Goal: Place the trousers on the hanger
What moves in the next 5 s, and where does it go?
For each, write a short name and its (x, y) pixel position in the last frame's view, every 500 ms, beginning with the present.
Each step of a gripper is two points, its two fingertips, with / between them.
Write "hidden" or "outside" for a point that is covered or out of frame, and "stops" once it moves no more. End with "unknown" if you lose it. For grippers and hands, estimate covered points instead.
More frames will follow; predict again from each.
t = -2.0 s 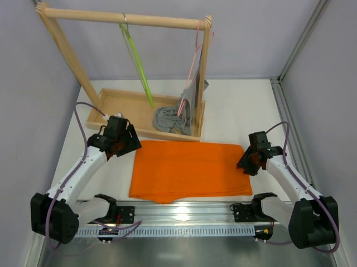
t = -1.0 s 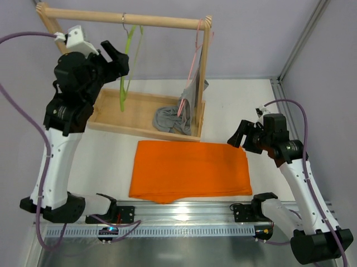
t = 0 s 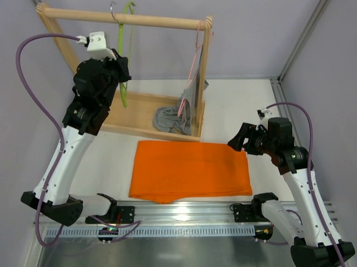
green hanger: (124, 53) (118, 72) (138, 122) (143, 143) (162, 168) (177, 173) (191, 156) (208, 148) (216, 145) (225, 145) (229, 153)
robot's left gripper: (125, 58)/(126, 57) (119, 74)/(120, 73) (137, 124)/(138, 124) (138, 144)/(139, 144) (159, 175)/(160, 175) (182, 182)/(183, 183) (199, 164)/(200, 164) (214, 158)/(215, 159) (219, 153)/(220, 154) (218, 154)/(220, 155) (200, 157)/(209, 162)
robot's right gripper: (229, 143)/(242, 146) (230, 146)/(244, 148) (224, 160)/(237, 161) (223, 159)/(237, 161) (223, 138)/(237, 142) (222, 144)/(235, 150) (225, 142)/(237, 147) (223, 132)/(231, 138) (219, 131)/(225, 136) (218, 130)/(218, 130) (221, 146)/(222, 146)

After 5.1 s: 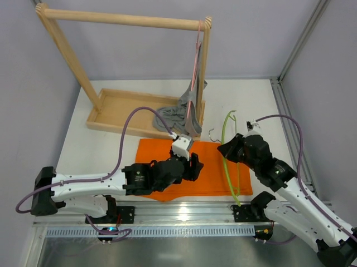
green hanger: (230, 156) (224, 160) (224, 164) (223, 165) (223, 167) (225, 168) (229, 169) (230, 168) (229, 166) (226, 159) (220, 161)
robot's left gripper: (193, 159)/(203, 164) (206, 143)/(216, 147) (209, 146)/(219, 149) (198, 145)/(209, 146) (207, 148)/(214, 149) (214, 151)/(220, 151) (220, 150)/(227, 150) (224, 143)/(231, 143) (217, 141)/(226, 142) (194, 144)/(204, 145) (177, 151)/(186, 153)
robot's right gripper: (219, 148)/(219, 148) (212, 153)/(212, 153) (212, 159)/(212, 159) (212, 159)/(212, 159) (212, 161)/(213, 161) (217, 160)/(222, 161) (224, 157)/(229, 157) (225, 157)/(231, 158) (226, 156)/(227, 156) (215, 149)/(215, 149) (204, 149)/(204, 149)

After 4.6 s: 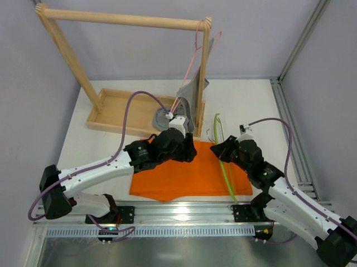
green hanger: (223, 157) (219, 163) (219, 165) (223, 163) (224, 162) (220, 160) (217, 158) (214, 159) (212, 160) (211, 161) (215, 162)
pink hanger: (193, 71) (195, 71) (198, 73) (201, 74) (200, 75) stops
robot's left gripper: (187, 151)/(196, 152) (178, 150)/(188, 152) (195, 148)/(205, 149) (205, 144)/(215, 146) (184, 152)/(194, 153) (154, 161)/(164, 159) (131, 173)/(144, 165) (126, 185)/(139, 174) (128, 184)/(138, 174) (132, 181)/(141, 172) (138, 177)/(147, 169)
robot's right gripper: (212, 147)/(212, 147) (205, 153)/(205, 153) (215, 151)/(220, 152) (219, 154)/(225, 155) (222, 154)/(223, 154) (219, 151)/(220, 152) (213, 148)/(214, 149) (211, 153)/(211, 153) (208, 152)/(209, 153) (207, 152)/(208, 153) (211, 154)/(211, 155)

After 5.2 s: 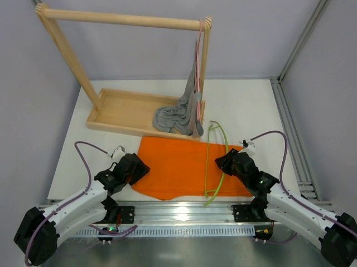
orange trousers: (191, 169) (191, 169) (192, 168) (192, 168) (192, 168) (197, 167) (210, 168) stops
robot's left gripper: (140, 176)/(148, 169) (144, 174)/(153, 167) (146, 172)/(155, 166) (137, 178)/(148, 170) (137, 179)/(144, 174) (152, 160)/(152, 160) (191, 158)/(191, 158) (206, 159)/(207, 159) (209, 163)/(216, 162) (207, 166)/(212, 166) (212, 165)/(212, 165)

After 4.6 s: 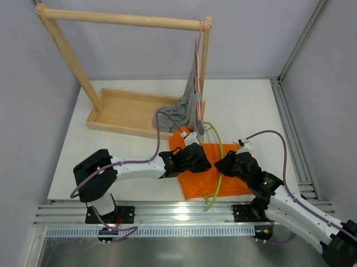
green hanger: (215, 165) (213, 165) (211, 165) (209, 165) (208, 165) (208, 165) (207, 164) (206, 163) stops
robot's left gripper: (208, 166)/(211, 166) (212, 167)/(212, 167) (198, 161)/(204, 160) (200, 157)/(209, 157) (202, 158)/(212, 159) (204, 158)/(213, 159) (209, 158)/(212, 158) (210, 158)/(211, 157) (205, 154)/(207, 154) stops
robot's right gripper: (215, 164)/(217, 164) (211, 165)/(213, 166) (207, 167)/(211, 167) (202, 172)/(205, 172) (199, 175)/(202, 175) (199, 176)/(202, 176) (201, 175)/(204, 175) (206, 170)/(218, 170) (203, 163)/(214, 164) (219, 160)/(232, 163) (209, 158)/(221, 160)

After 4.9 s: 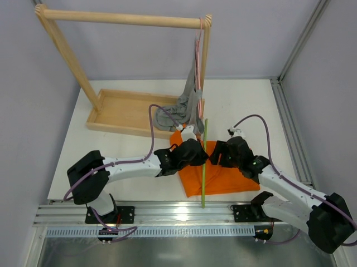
orange trousers: (214, 165) (214, 165) (215, 166) (222, 169) (226, 169) (230, 167) (228, 170) (228, 170) (228, 169) (231, 167) (231, 163)
robot's left gripper: (206, 156)/(207, 156) (206, 156)/(208, 156) (206, 157)/(207, 156) (206, 158)/(207, 158) (205, 158)/(206, 158) (207, 157)/(208, 157) (204, 160)/(205, 159) (202, 163)/(207, 163) (200, 169)/(204, 169) (199, 170)/(200, 169) (198, 169)/(198, 169)
robot's right gripper: (210, 158)/(222, 159) (206, 156)/(218, 157) (218, 161)/(218, 161) (231, 169)/(231, 169) (236, 175)/(236, 175) (251, 175)/(251, 175) (245, 152)/(255, 158) (231, 157)/(241, 162) (231, 159)/(237, 162) (244, 156)/(244, 156) (244, 148)/(244, 148)

